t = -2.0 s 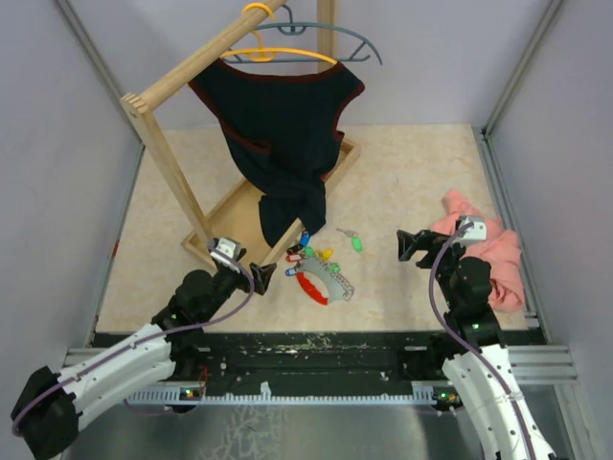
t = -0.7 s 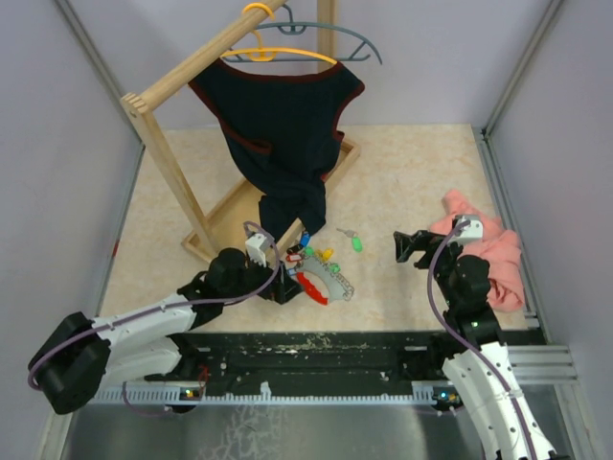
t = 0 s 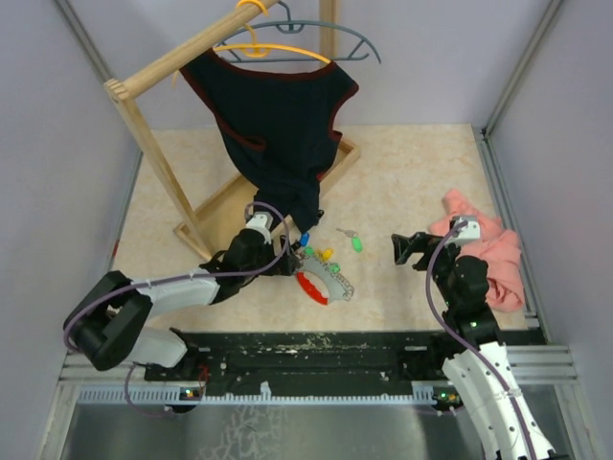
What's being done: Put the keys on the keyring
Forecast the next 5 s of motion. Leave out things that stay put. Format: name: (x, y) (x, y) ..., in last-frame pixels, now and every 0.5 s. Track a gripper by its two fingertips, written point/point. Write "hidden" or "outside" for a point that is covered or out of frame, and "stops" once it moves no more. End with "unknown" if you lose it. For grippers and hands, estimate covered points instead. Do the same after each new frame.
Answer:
grey keyring holder with red handle: (321, 279) (321, 279) (321, 279) (321, 279) (321, 279) (320, 279) (319, 280) (316, 278) (315, 273) (311, 268) (304, 262)
wooden clothes rack: (232, 134) (211, 125) (204, 120) stops
dark vest with red trim: (273, 132) (261, 122) (257, 118) stops
yellow hanger: (262, 44) (244, 40) (239, 38) stops
blue-grey hanger: (296, 37) (287, 44) (287, 51) (289, 51) (287, 48) stops
robot's left gripper: (269, 257)/(295, 258) (241, 234)/(268, 230) (235, 222)/(261, 217) (254, 244)/(278, 241) (285, 281)/(306, 279) (298, 279)/(312, 277) (302, 277)/(312, 276) (296, 278)/(307, 275) (297, 274)/(306, 271) (301, 272)/(305, 270) (298, 264)/(298, 264)
robot's right gripper: (394, 234)/(425, 234) (393, 235)/(424, 234) (383, 243)/(413, 242) (365, 259)/(390, 255) (340, 272)/(359, 267) (327, 275)/(341, 271) (317, 275)/(327, 273) (315, 269)/(316, 269) (318, 261)/(318, 261) (316, 257)/(317, 257) (316, 251)/(318, 250)

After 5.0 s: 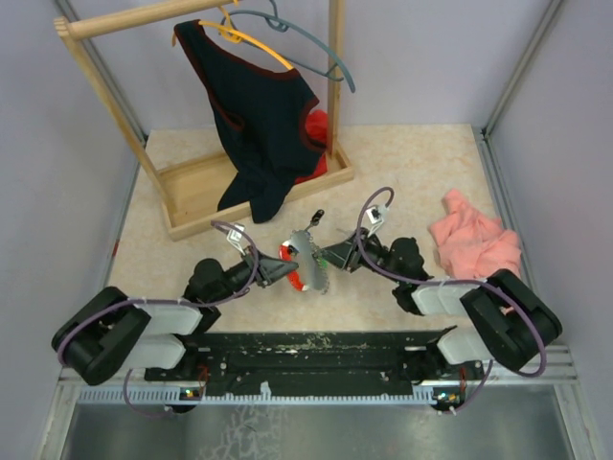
grey keyring holder with red handle: (304, 262) (297, 239) (286, 240) (284, 249) (282, 254) (278, 247) (279, 248) (281, 252) (283, 254) stops
robot's left gripper: (297, 263)/(297, 263) (290, 240)/(290, 240) (279, 243)/(279, 243) (280, 247)/(280, 247) (279, 252)/(279, 252) (274, 244)/(274, 244) (276, 245)/(276, 245) (278, 249)/(278, 249) (281, 251)/(281, 251) stops
robot's right gripper: (317, 250)/(320, 249) (325, 252)/(335, 243) (316, 255)/(326, 240) (299, 258)/(309, 241) (309, 238)/(325, 225) (309, 249)/(320, 236) (295, 261)/(300, 252) (294, 262)/(297, 258) (293, 260)/(295, 257) stops

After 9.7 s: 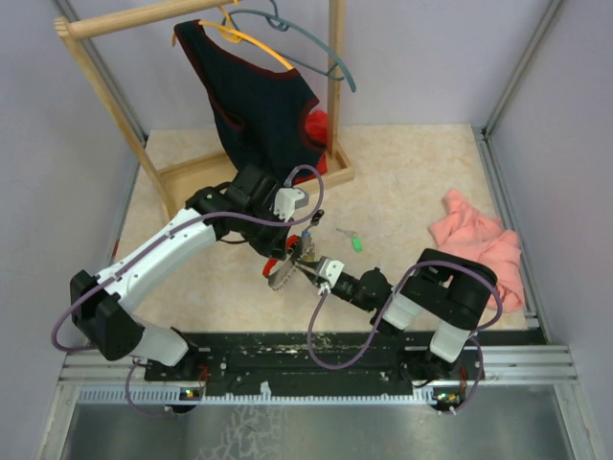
grey keyring holder with red handle: (287, 262) (290, 268) (292, 275) (300, 286) (302, 288) (298, 287) (296, 287) (296, 287) (295, 287) (297, 286) (300, 284)
robot's left gripper: (285, 258)/(285, 258) (286, 259)/(286, 259) (284, 272)/(288, 274) (274, 278)/(290, 283) (270, 265)/(284, 275) (285, 268)/(295, 281) (294, 278)/(298, 292) (301, 276)/(302, 286) (303, 278)/(304, 282) (304, 280)/(304, 280) (304, 272)/(304, 272)
robot's right gripper: (295, 265)/(297, 261) (298, 265)/(299, 264) (305, 271)/(305, 270) (305, 269)/(306, 268) (303, 273)/(304, 272) (304, 278)/(305, 277) (305, 278)/(305, 277) (306, 277)/(306, 276) (305, 278)/(306, 277) (305, 276)/(305, 275) (309, 274)/(310, 270)

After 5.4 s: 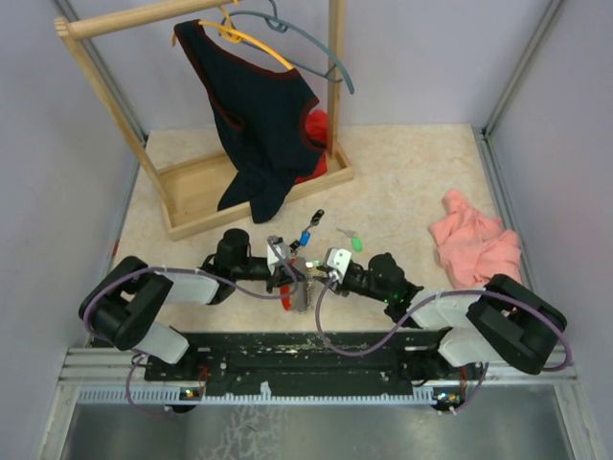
robot's right gripper: (313, 275)/(316, 268) (309, 280)/(310, 274) (306, 282)/(307, 278) (304, 279)/(304, 278) (302, 279)/(303, 279) (302, 278)/(302, 277) (301, 279)/(301, 278) (304, 277)/(308, 266) (336, 237)/(345, 230) (353, 225)/(362, 222) (351, 233)/(358, 231)

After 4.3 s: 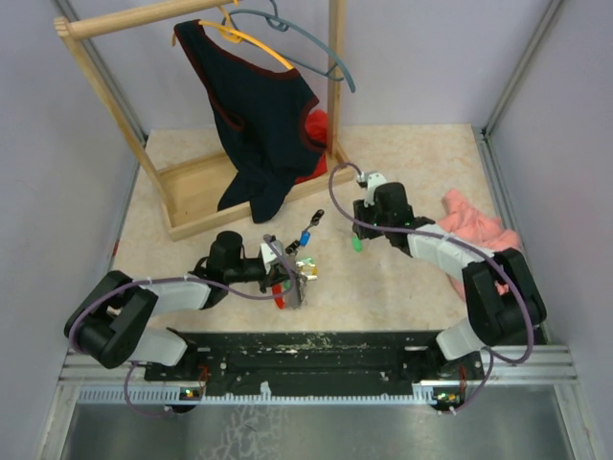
key with green tag: (356, 241) (356, 242) (355, 243) (354, 243) (344, 247) (332, 257) (318, 273) (311, 276) (308, 279) stops
robot's right gripper: (354, 228)/(362, 225) (353, 234)/(361, 232) (351, 236)/(355, 235) (353, 237)/(353, 237) (343, 240)/(343, 239) (331, 251)/(331, 250) (317, 272)/(317, 271) (312, 274)/(312, 273) (310, 276)/(310, 275) stops

